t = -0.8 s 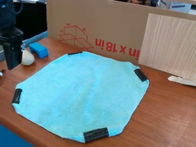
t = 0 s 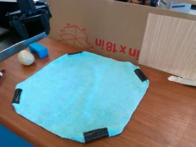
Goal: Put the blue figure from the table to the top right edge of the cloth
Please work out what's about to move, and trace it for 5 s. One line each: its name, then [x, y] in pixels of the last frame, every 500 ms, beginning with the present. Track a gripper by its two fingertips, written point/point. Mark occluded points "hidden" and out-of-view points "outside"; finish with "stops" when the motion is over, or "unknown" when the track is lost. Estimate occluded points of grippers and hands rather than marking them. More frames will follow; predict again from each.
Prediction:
blue arch block: [39, 50] [39, 50] [39, 50] [39, 50] [40, 50] [42, 49] [45, 46] [52, 41] [67, 47] [86, 58] [106, 68]
black robot gripper: [26, 39]/[47, 34] [28, 37]/[47, 32] [29, 34]/[47, 29] [30, 44]/[46, 38] [29, 50]/[45, 45] [33, 51]/[45, 45] [38, 48]/[47, 43] [44, 44]/[54, 38] [57, 48]/[70, 42] [77, 58]/[90, 53] [96, 68]/[110, 63]

